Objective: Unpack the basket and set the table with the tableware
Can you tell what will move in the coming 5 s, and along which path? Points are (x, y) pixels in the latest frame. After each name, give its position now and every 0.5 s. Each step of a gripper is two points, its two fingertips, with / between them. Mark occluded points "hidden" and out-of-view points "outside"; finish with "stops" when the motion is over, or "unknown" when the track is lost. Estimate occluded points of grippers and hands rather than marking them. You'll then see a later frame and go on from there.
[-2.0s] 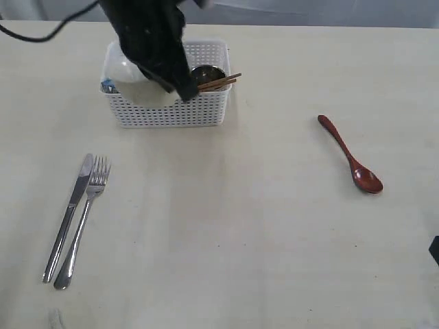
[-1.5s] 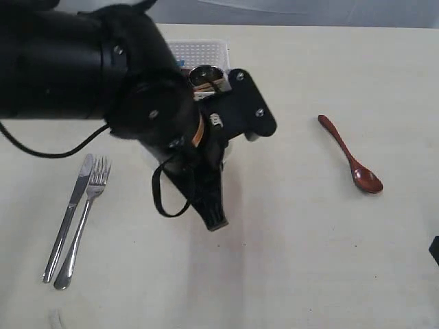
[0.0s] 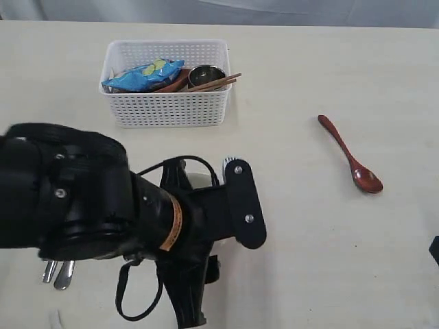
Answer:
robot's left gripper: (210, 269)/(219, 321) (163, 175)/(163, 176) outside outside outside outside outside outside outside outside outside

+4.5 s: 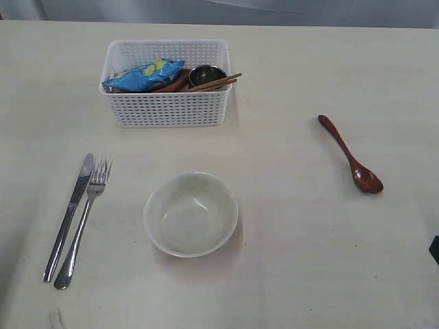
red-brown wooden spoon: (351, 158) (351, 158) (351, 158) (351, 158) (351, 158) (351, 158) (351, 158) (351, 158) (352, 154) (355, 144) (357, 134)
robot's right gripper: outside outside outside outside outside outside outside (348, 107)/(376, 102) (307, 168)/(332, 159) (304, 176)/(321, 166) (305, 148)/(312, 144)

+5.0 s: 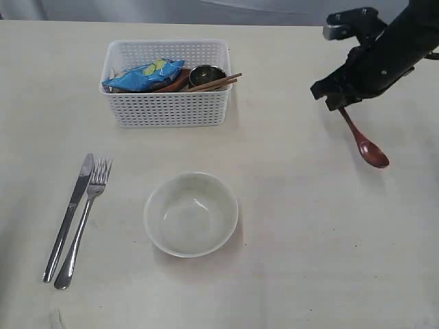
red-brown wooden spoon: (357, 134) (288, 151) (219, 168) (164, 184) (169, 193) (168, 194) (166, 203) stops
robot's right gripper: (305, 148)/(312, 144) (183, 138)/(189, 130) (71, 224)/(79, 210) (82, 251)/(90, 238) (89, 266)/(96, 252) (87, 265)/(97, 244) (58, 224)/(81, 191) (156, 128)/(175, 100) (184, 119)/(200, 95) (176, 133)/(182, 108) (172, 140)/(177, 114)

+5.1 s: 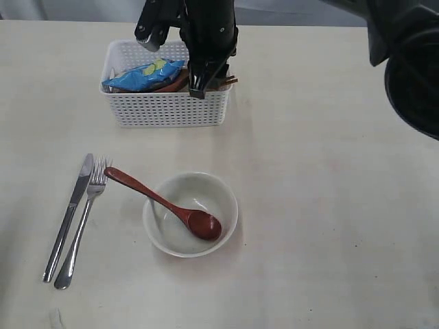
wooden chopstick: (191, 89) (193, 91) (192, 84) (181, 75) (171, 64) (165, 44) hidden (281, 89) (257, 166) (199, 192) (194, 205)
white perforated basket: (167, 84) (167, 84) (171, 79) (173, 75) stops
blue snack bag: (145, 76) (145, 76) (147, 69) (150, 59) (144, 42) (144, 51) (150, 62) stops
brown wooden plate: (155, 85) (155, 85) (158, 78) (161, 71) (162, 61) (159, 67) (160, 73) stops
robot's right gripper: (172, 140)/(176, 115) (182, 143)/(186, 117) (190, 135)/(190, 131) (187, 118)/(187, 115) (182, 94)/(183, 90) (158, 90)/(158, 86) (165, 36)/(167, 30) (327, 134)/(330, 131) (251, 224)/(255, 219) (204, 288)/(208, 283) outside

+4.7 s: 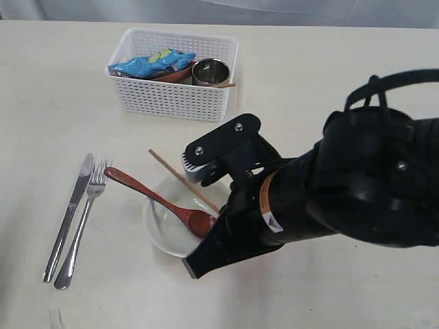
wooden chopstick: (202, 196) (189, 211) (183, 217) stops
wooden chopstick: (191, 89) (191, 89) (191, 89) (191, 89) (191, 89) hidden hidden (203, 66) (215, 46) (222, 23) (216, 3)
white perforated basket: (173, 75) (173, 75) (173, 75) (173, 75) (173, 75) (173, 75) (182, 71) (196, 66) stops
blue snack bag: (152, 64) (152, 64) (152, 64) (152, 64) (152, 64) (152, 64) (161, 58) (177, 47) stops
brown wooden plate: (160, 74) (160, 74) (160, 74) (160, 74) (160, 74) (160, 74) (168, 69) (180, 60) stops
steel cup: (210, 75) (210, 75) (210, 75) (210, 75) (210, 75) (210, 75) (214, 74) (221, 71) stops
robot's right gripper: (211, 309)/(216, 304) outside (213, 328)/(234, 293) (192, 131)/(214, 107) (173, 120)/(190, 104) (179, 143)/(194, 127) (187, 136)/(189, 134) (185, 116)/(187, 114) (182, 75)/(184, 73) (185, 16)/(187, 14) outside

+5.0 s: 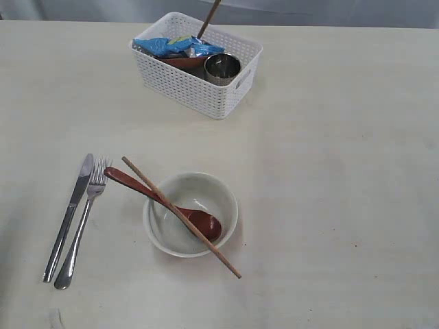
wooden chopstick: (182, 217) (182, 217) (182, 217) (182, 217) (182, 217) (182, 217) (182, 217) (189, 206) stops
wooden chopstick: (216, 3) (203, 74) (203, 141) (216, 155) (212, 186) (204, 197) (208, 206) (199, 201) stops
robot's right gripper: outside (192, 45)/(195, 43) (157, 192)/(160, 187) (178, 211)/(180, 207) (216, 258)/(217, 255) (233, 282)/(234, 280) (244, 302)/(245, 300) (238, 306)/(238, 306) (212, 300)/(226, 263) (142, 301)/(166, 259) (149, 304)/(169, 264)

